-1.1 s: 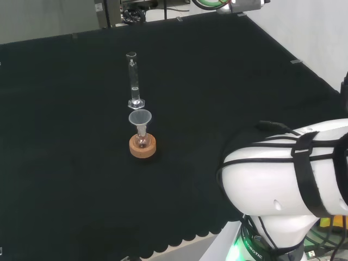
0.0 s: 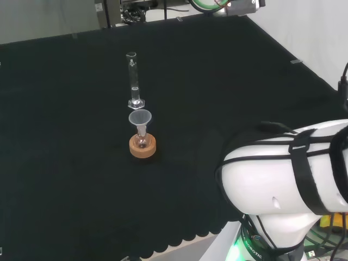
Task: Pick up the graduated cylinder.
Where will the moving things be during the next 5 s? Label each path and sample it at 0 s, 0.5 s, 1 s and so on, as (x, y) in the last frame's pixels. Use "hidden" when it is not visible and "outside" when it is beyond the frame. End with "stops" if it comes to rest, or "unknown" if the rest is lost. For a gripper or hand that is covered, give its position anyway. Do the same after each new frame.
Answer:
robot's hand: outside outside (175, 9) (173, 24) (160, 31) (145, 52) (142, 65) (141, 67) (137, 68) (133, 69) (130, 71)

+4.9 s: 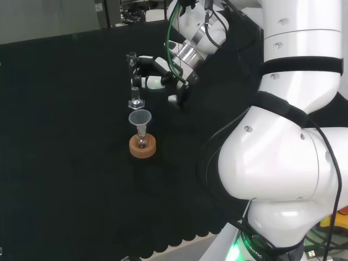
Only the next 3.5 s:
robot's hand: (131, 70) (130, 76) (129, 77) (127, 78) (126, 78) (126, 79) (125, 79) (130, 75)

